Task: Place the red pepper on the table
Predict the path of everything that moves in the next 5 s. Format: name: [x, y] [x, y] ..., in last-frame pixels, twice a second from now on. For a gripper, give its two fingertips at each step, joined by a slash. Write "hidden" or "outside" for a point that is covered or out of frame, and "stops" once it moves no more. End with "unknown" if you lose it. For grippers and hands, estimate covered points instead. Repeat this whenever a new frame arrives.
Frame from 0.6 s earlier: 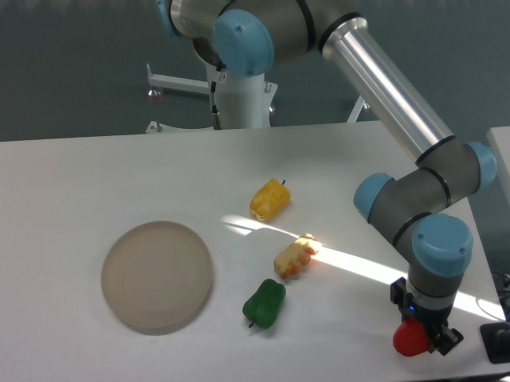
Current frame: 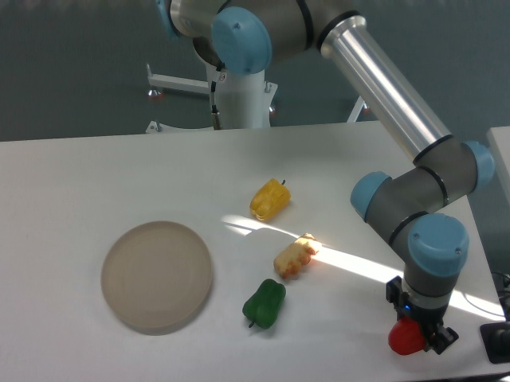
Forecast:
red pepper: [407, 337] [390, 303] [373, 270] [366, 241] [368, 224] [368, 225] [364, 229] [361, 230] [360, 231] stops
gripper: [427, 343]/[407, 322] [407, 326]/[387, 305] [385, 283]/[366, 262] [375, 243]/[359, 223] [382, 233]/[367, 214] [383, 235]/[368, 215] [378, 240]/[363, 221] [375, 240]/[360, 221] stops

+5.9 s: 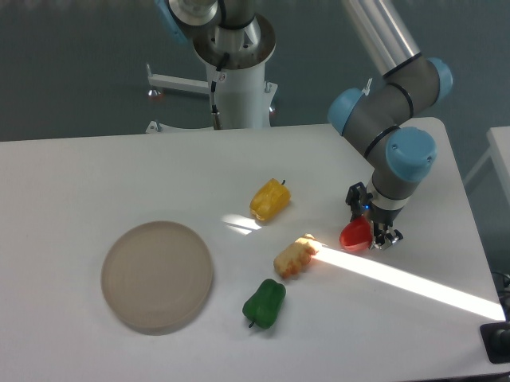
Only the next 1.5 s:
gripper: [371, 244]/[356, 223] [374, 247]/[355, 221] [380, 249]/[356, 216] [383, 246]/[358, 213]

